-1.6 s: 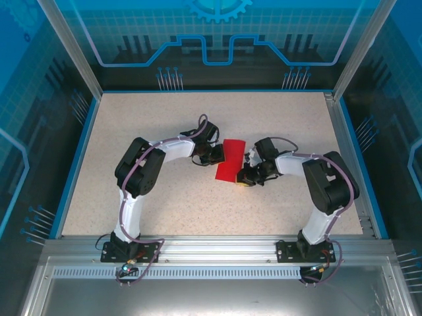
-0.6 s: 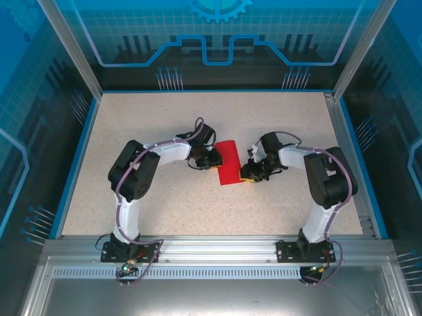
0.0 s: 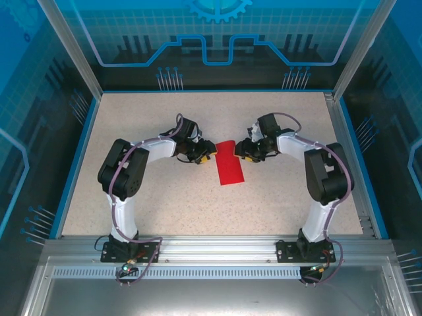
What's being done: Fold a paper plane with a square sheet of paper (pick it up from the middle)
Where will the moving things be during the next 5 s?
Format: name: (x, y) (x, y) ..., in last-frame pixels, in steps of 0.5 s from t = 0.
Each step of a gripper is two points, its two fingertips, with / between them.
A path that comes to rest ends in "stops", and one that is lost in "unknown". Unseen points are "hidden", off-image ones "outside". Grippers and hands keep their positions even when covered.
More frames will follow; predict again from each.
robot's left gripper: (209, 158)/(216, 153) (210, 160)/(216, 154) (214, 162)/(221, 157) (215, 162)/(222, 157) (221, 160)/(226, 155) (223, 155)/(227, 150) (223, 153)/(223, 153) (224, 151)/(224, 151) (226, 157)/(227, 156) stops
robot's right gripper: (235, 155)/(242, 158) (232, 157)/(239, 161) (234, 158)/(239, 162) (237, 162)/(242, 166) (237, 163)/(243, 167) (237, 163)/(242, 168) (236, 162)/(242, 167) (242, 152)/(252, 157) (233, 163)/(244, 164) (212, 181)/(226, 174) (212, 185)/(224, 177)

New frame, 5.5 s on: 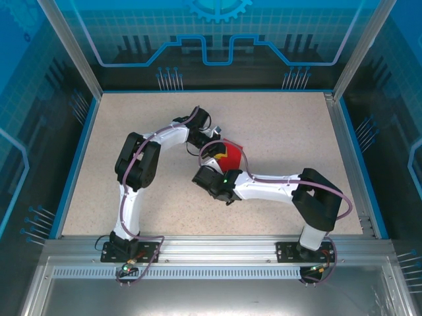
robot's left gripper: (226, 157)/(226, 157) (217, 160)/(225, 156) (208, 163)/(213, 160) (220, 173)/(221, 172) (218, 179)/(220, 178) stops
robot's right gripper: (219, 182)/(222, 180) (224, 178)/(224, 178) (229, 172)/(229, 172) (233, 175)/(233, 175) (236, 175)/(236, 175) stops

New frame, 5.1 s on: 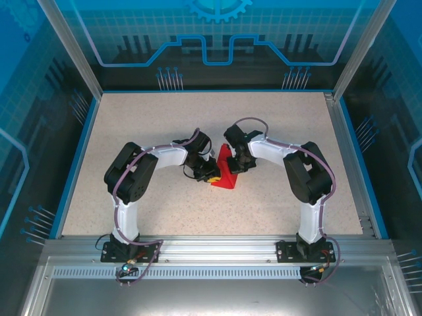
robot's left gripper: (218, 180)/(219, 179) (218, 179)/(220, 179) (218, 179)/(220, 179) (218, 180)/(220, 179) (218, 180)/(220, 179) (223, 160)/(223, 160) (226, 163)/(226, 163) (226, 167)/(226, 167) stops
robot's right gripper: (237, 172)/(237, 171) (236, 171)/(237, 171) (237, 172)/(237, 172) (237, 172)/(237, 172) (237, 172)/(237, 172) (237, 172)/(237, 172) (237, 172)/(237, 172) (237, 172)/(237, 172) (236, 165)/(245, 164) (222, 175)/(222, 175) (224, 179)/(224, 179)

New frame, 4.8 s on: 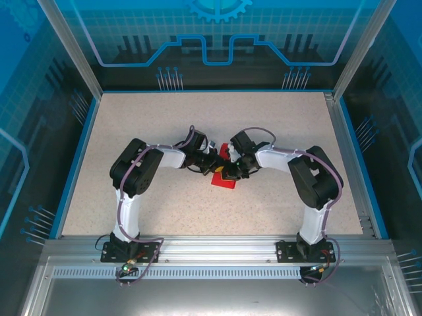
robot's left gripper: (226, 168)/(226, 168) (226, 168)/(226, 168) (226, 168)/(226, 168) (226, 168)/(226, 168) (226, 168)/(226, 168) (226, 168)/(226, 168) (225, 167)/(228, 165) (228, 168)/(230, 167) (224, 167)/(225, 166) (214, 156)/(215, 155) (225, 159)/(225, 158)
robot's right gripper: (223, 179)/(223, 179) (226, 181)/(227, 181) (228, 182)/(229, 182) (230, 185)/(231, 185) (235, 191)/(236, 192) (230, 178)/(230, 179) (232, 184)/(233, 184) stops

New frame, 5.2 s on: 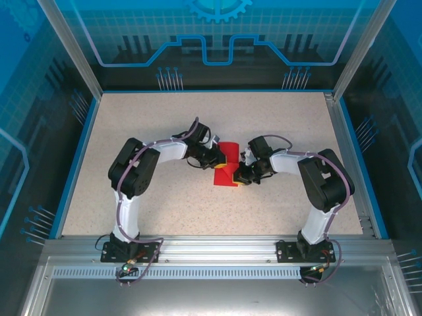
robot's left gripper: (225, 165)/(226, 165) (220, 165)/(220, 165) (220, 165)/(220, 165) (220, 165)/(220, 165) (220, 165)/(220, 165) (219, 165)/(220, 164) (220, 159)/(222, 158) (228, 171)/(228, 170) (224, 169)/(225, 168) (214, 162)/(215, 161) (212, 156)/(214, 155)
robot's right gripper: (234, 181)/(234, 181) (223, 167)/(223, 167) (224, 175)/(225, 175) (230, 182)/(232, 183) (238, 183)/(240, 184) (229, 173)/(229, 174) stops

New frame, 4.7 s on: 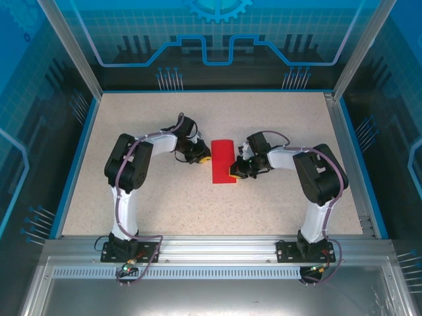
red folded paper: (224, 161) (224, 161) (224, 160) (224, 160) (224, 160) (224, 160) (224, 160) (223, 160) (223, 159) (228, 155) (253, 138)
robot's left gripper: (208, 159)/(210, 158) (222, 164)/(223, 164) (221, 166)/(222, 165) (221, 166)/(222, 165) (221, 166)/(222, 165) (221, 166)/(222, 165) (221, 165)/(222, 164) (220, 165)/(222, 164) (217, 164)/(220, 162) (212, 159)/(215, 157) (198, 146)/(203, 143)
robot's right gripper: (230, 175)/(230, 175) (230, 175)/(230, 175) (228, 177)/(229, 177) (236, 179)/(238, 180) (232, 161)/(236, 163) (232, 161)/(236, 164) (233, 160)/(238, 163) (230, 160)/(234, 162) (229, 161)/(233, 163) (230, 158)/(230, 159) (262, 139)/(263, 139)

